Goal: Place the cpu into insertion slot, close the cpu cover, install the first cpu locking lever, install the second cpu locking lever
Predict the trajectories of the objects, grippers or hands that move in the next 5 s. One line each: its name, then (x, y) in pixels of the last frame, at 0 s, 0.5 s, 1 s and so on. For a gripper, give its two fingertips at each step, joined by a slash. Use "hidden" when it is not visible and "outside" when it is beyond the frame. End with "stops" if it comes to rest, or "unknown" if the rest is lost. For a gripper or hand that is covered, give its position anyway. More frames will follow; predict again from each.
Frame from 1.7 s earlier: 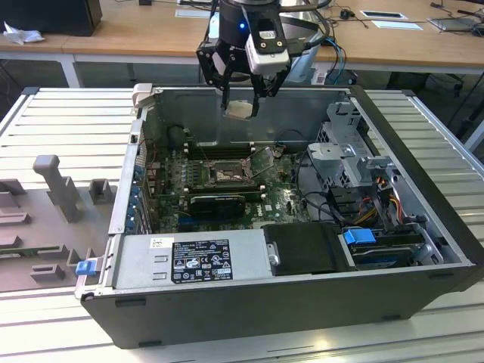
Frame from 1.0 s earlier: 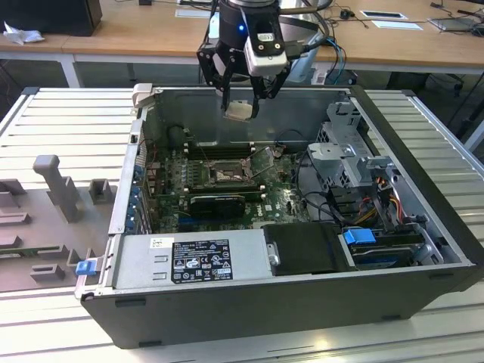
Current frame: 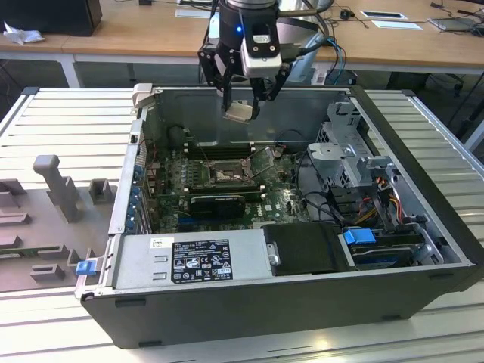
square silver CPU: (239, 113) (239, 114) (239, 115) (240, 116) (240, 117) (241, 118) (241, 120) (241, 122) (241, 124) (242, 128) (242, 132)
gripper: (253, 117)/(229, 111) (254, 118)/(230, 111) (254, 119)/(230, 112) (254, 120)/(231, 113) (254, 122)/(231, 113) (254, 124)/(233, 114) (254, 126)/(234, 115) (254, 128)/(235, 116) (253, 131)/(236, 119) (253, 135)/(237, 122) (252, 139)/(239, 125)

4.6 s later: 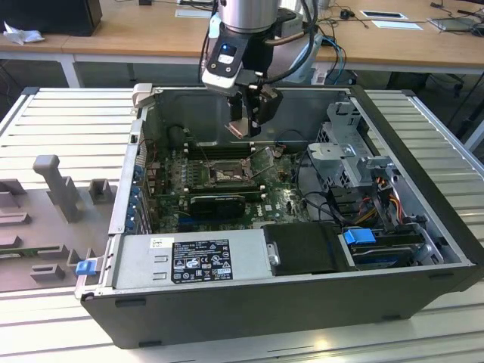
square silver CPU: (242, 129) (242, 133) (241, 137) (241, 140) (241, 142) (241, 144) (241, 146) stops
gripper: (253, 135)/(237, 122) (252, 140)/(240, 126) (251, 145)/(239, 131) (251, 148)/(239, 133) (250, 149)/(239, 135) (250, 153)/(239, 139) (249, 154)/(239, 139) (249, 154)/(239, 139) (248, 155)/(240, 140) stops

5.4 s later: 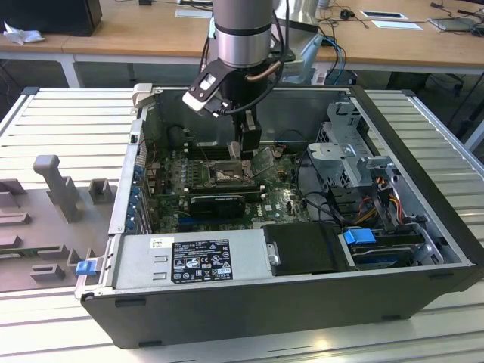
square silver CPU: (240, 150) (240, 153) (239, 155) (240, 155) (240, 155) (240, 155) (240, 156) (240, 156) (239, 158) stops
gripper: (246, 160)/(242, 144) (244, 164)/(240, 148) (243, 165)/(241, 149) (243, 166)/(241, 150) (243, 166)/(241, 150) (243, 166)/(241, 150) (242, 166)/(241, 151) (242, 167)/(242, 151) (241, 168)/(241, 152) (239, 170)/(239, 154) (239, 171)/(238, 156)

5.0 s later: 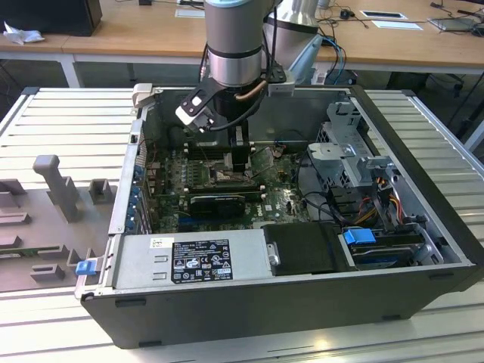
square silver CPU: (237, 161) (237, 162) (237, 164) (236, 166) (232, 166) (230, 167) stops
gripper: (239, 171)/(238, 156) (239, 172)/(238, 156) (239, 173)/(237, 157) (237, 175)/(235, 160) (233, 176)/(231, 161) (231, 177)/(229, 162) (230, 179)/(229, 164) stops

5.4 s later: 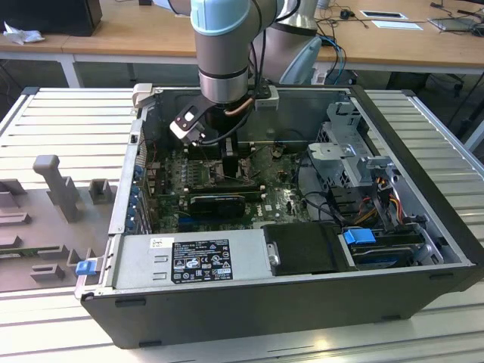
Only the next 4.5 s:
gripper: (230, 180)/(229, 162) (230, 176)/(229, 165) (230, 172)/(229, 169) (230, 171)/(230, 170) (230, 170)/(230, 170) (230, 170)/(230, 170) (231, 170)/(231, 170) (232, 170)/(232, 170) (233, 170)/(233, 170) (233, 163)/(233, 162)

